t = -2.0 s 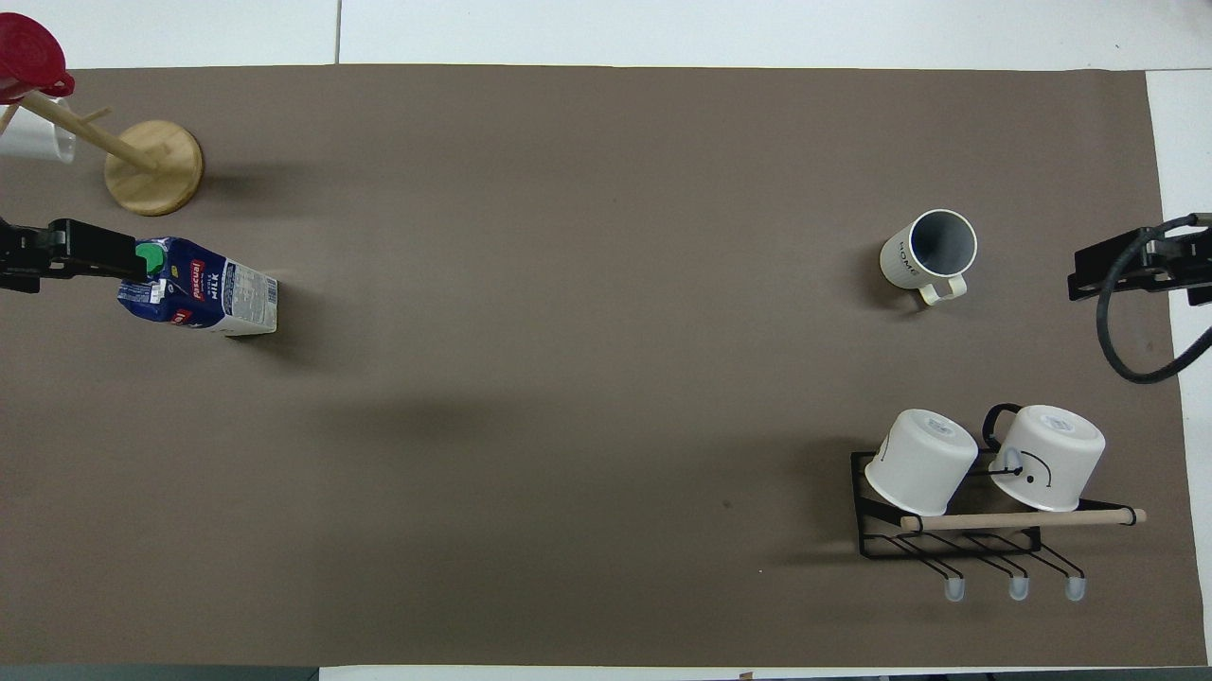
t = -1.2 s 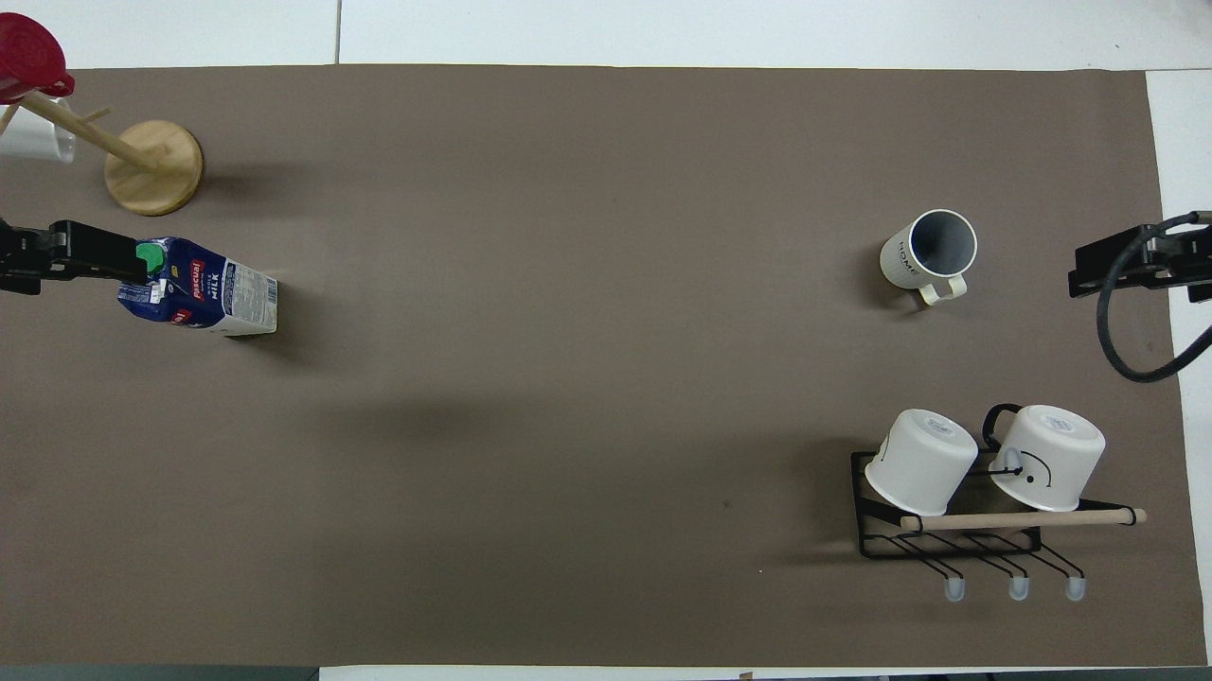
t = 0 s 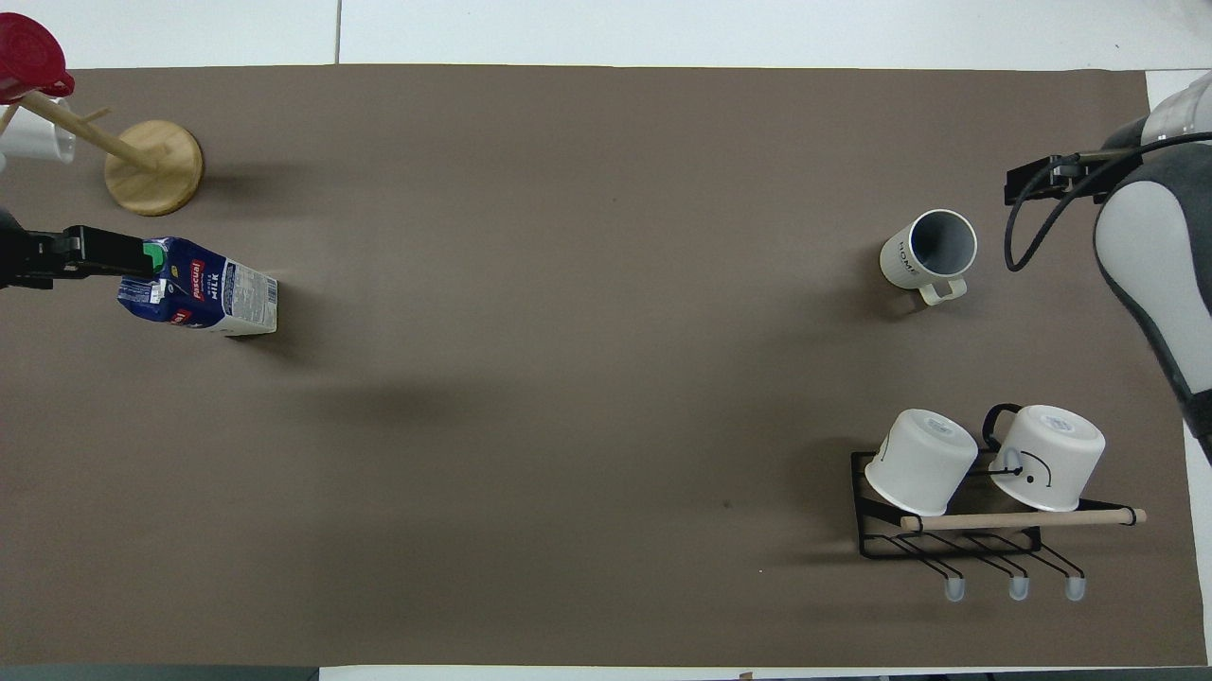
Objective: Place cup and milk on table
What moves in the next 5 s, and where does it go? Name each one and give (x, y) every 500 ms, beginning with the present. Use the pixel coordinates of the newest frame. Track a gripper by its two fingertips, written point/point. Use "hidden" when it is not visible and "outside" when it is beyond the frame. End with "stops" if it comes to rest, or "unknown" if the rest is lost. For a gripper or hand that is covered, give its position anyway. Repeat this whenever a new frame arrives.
blue and white milk carton: (201, 288) (201, 288) (201, 288) (206, 288) (199, 278) (184, 265) (178, 263) (179, 257) (221, 253) (328, 263) (464, 290)
white mug with grey interior: (928, 253) (928, 253) (927, 253) (914, 239) (854, 211) (685, 249) (640, 280) (627, 296) (627, 306) stops
robot's left gripper: (141, 266)/(46, 276) (161, 257)/(75, 269) (197, 264)/(118, 274) (187, 270)/(147, 275) (175, 263)/(140, 267) (158, 250)/(122, 254) (151, 249)/(115, 253) (138, 238)/(101, 243) (192, 235)/(155, 237) (315, 246)/(278, 249) (461, 272)/(427, 276)
robot's right gripper: (1096, 193)/(1012, 195) (1019, 218)/(949, 216) (990, 229)/(934, 233) (946, 234)/(943, 234) (893, 201)/(890, 202) (716, 240)/(713, 241) (673, 269)/(670, 270) (660, 284)/(657, 285) (667, 289)/(649, 295) (750, 246)/(675, 255) (959, 216)/(869, 206)

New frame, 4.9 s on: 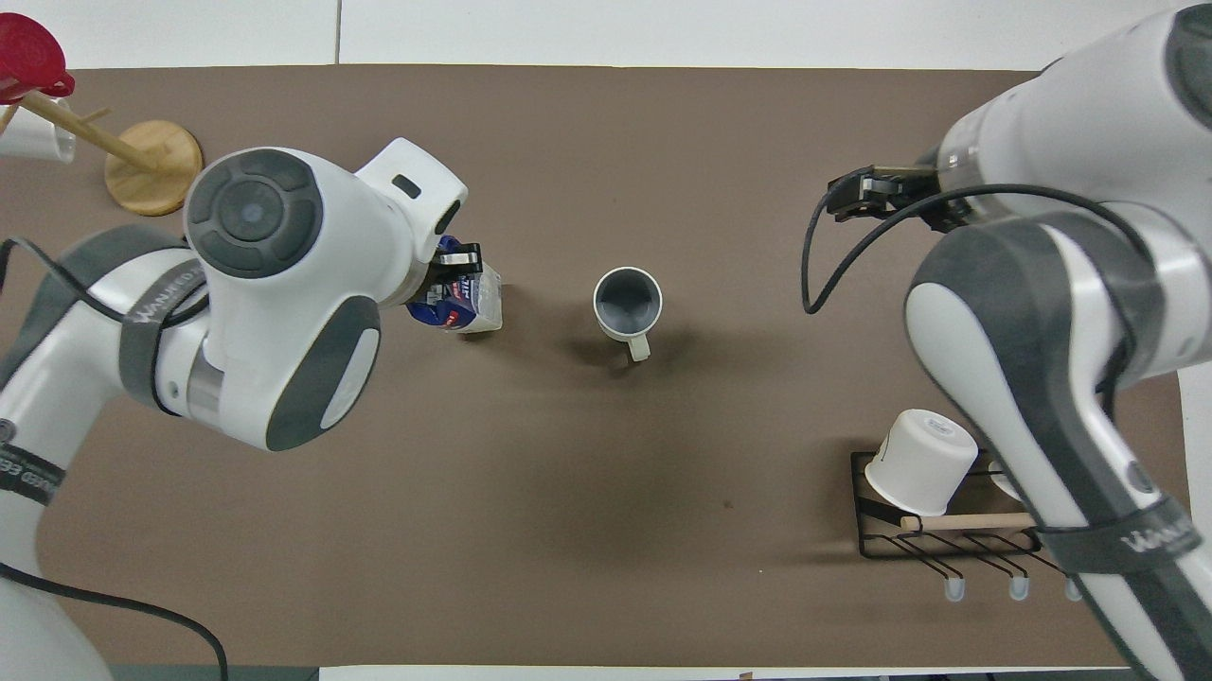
blue and white milk carton: (454, 289) (527, 295) (540, 295) (545, 297) hidden hidden (545, 297) stops
robot's left gripper: (449, 269)/(414, 274) (528, 279)/(494, 283) (544, 276)/(510, 279) (551, 279)/(517, 282) (558, 295)/(525, 298) (561, 295)/(521, 299) (572, 280)/(492, 291) (491, 234)/(406, 255) (307, 229)/(217, 241) (179, 245)/(87, 258) (114, 262)/(15, 271)
robot's right gripper: (932, 218)/(845, 210) (1143, 246)/(1037, 238) (1195, 276)/(1079, 268) (1185, 279)/(1073, 269) (1189, 287)/(1074, 278) stops

